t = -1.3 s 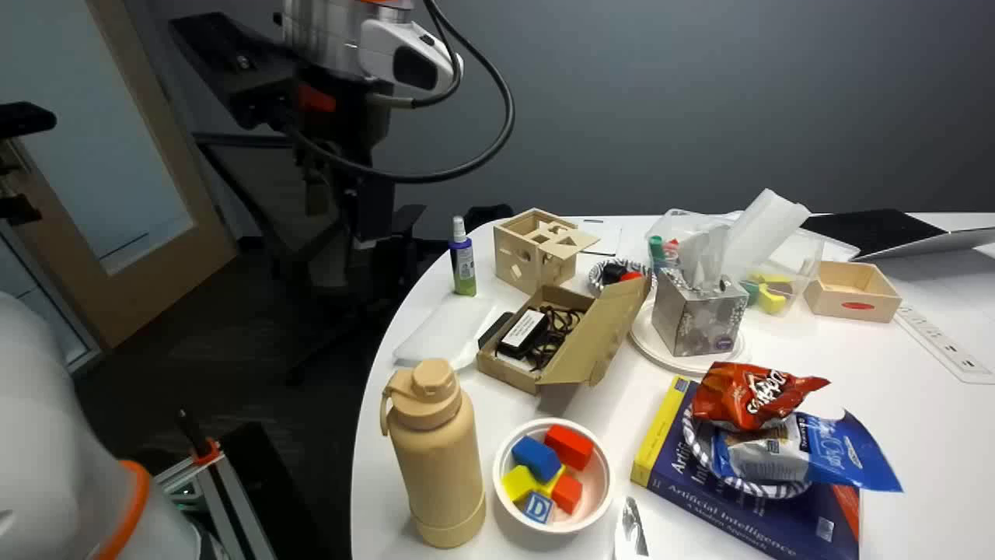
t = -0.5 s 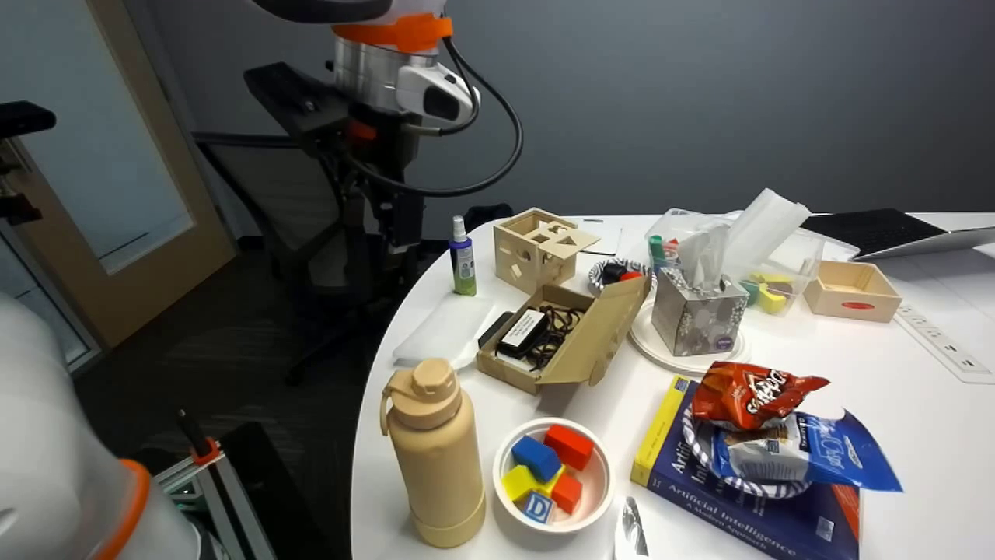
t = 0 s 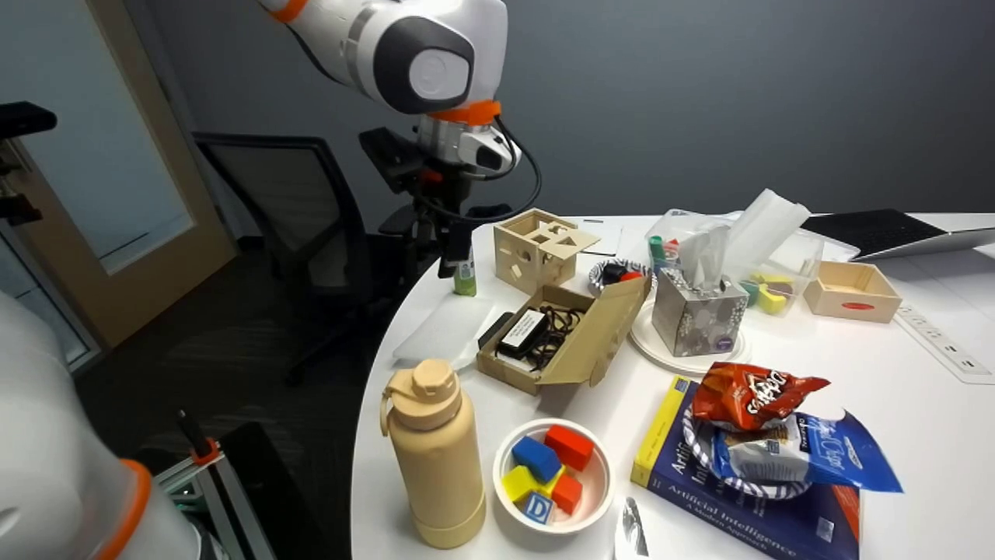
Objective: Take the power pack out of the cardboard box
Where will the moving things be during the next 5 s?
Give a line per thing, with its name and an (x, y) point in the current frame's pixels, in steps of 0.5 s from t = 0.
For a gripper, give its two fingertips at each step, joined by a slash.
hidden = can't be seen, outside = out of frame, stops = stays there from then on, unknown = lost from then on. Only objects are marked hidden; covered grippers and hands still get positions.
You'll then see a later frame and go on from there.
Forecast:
gripper: (446, 277)/(425, 246) (494, 294)/(467, 267) (521, 313)/(489, 290) (535, 323)/(502, 304) (539, 329)/(505, 312) (552, 329)/(518, 315) (551, 331)/(518, 318) (551, 335)/(518, 323) (551, 337)/(518, 325) (550, 339)/(518, 326) (549, 350)/(519, 333)

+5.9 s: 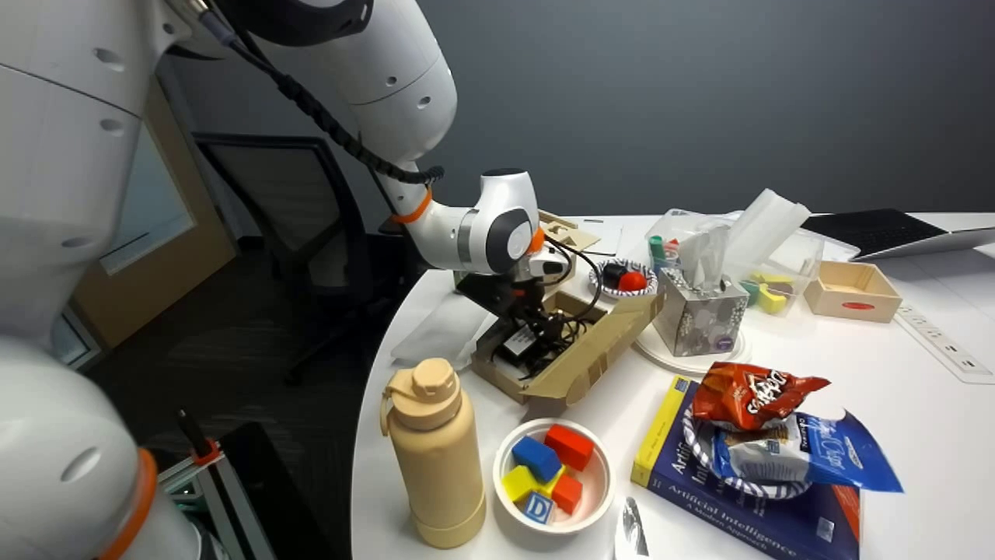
gripper: (544, 352)/(524, 340) (546, 347)/(528, 333) (549, 327)/(531, 311) (543, 288)/(525, 274) (546, 302)/(519, 280) (546, 339)/(520, 316) (548, 343)/(523, 320) (554, 345)/(528, 322) (556, 346)/(528, 325) (550, 349)/(527, 332) (545, 349)/(528, 336)

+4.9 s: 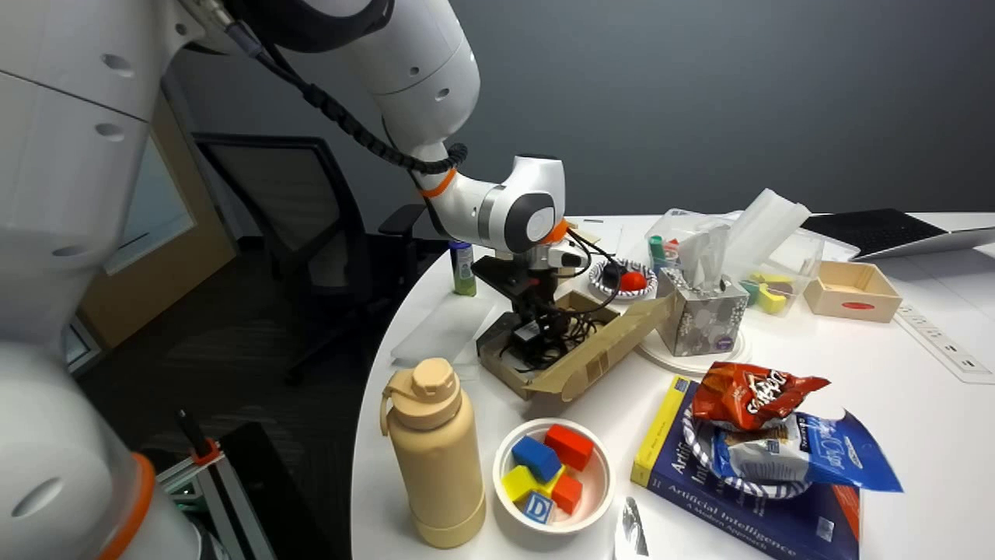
black power pack with cable: (539, 333) (540, 326) (541, 306) (533, 267) (506, 212) (462, 160) (418, 112) (399, 60) (403, 46) (403, 66) (399, 100)
gripper: (545, 349)/(528, 336) (543, 343)/(527, 331) (539, 319)/(523, 306) (534, 278)/(517, 266) (509, 220)/(490, 211) (460, 170)/(440, 165) (423, 119)/(404, 119) (391, 45)/(373, 52) (405, 35)/(389, 46) (405, 74)/(391, 82) (397, 98)/(385, 105)

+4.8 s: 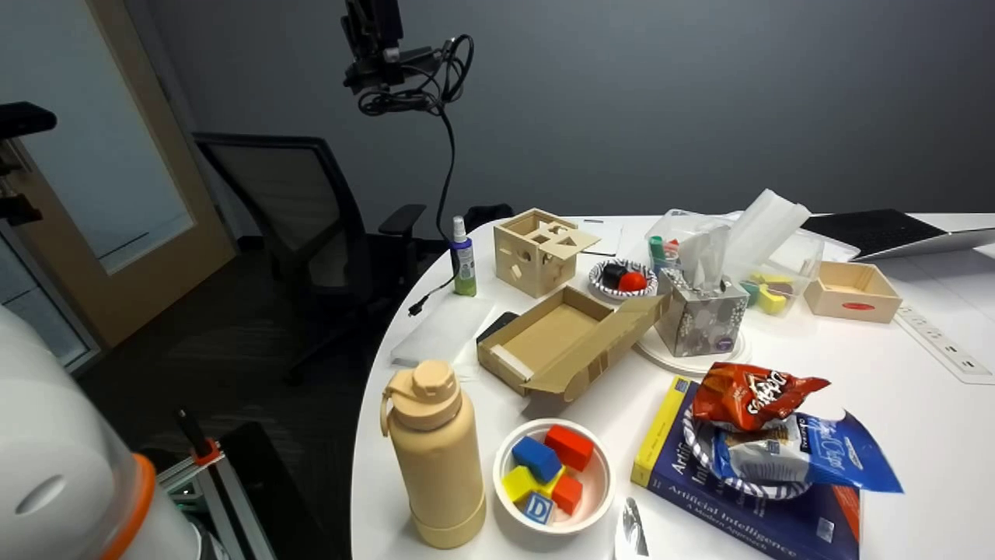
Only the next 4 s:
black power pack with cable: (401, 79) (397, 132) (406, 191) (416, 251) (428, 312) (430, 354) (433, 381) (435, 388) (438, 395)
gripper: (400, 83)/(387, 91) (391, 137)/(380, 140) (384, 205)/(376, 201) (400, 263)/(392, 253) (420, 323)/(407, 308) (420, 370)/(406, 352) (425, 399)/(411, 379) (444, 412)/(425, 386) (458, 381)/(431, 350)

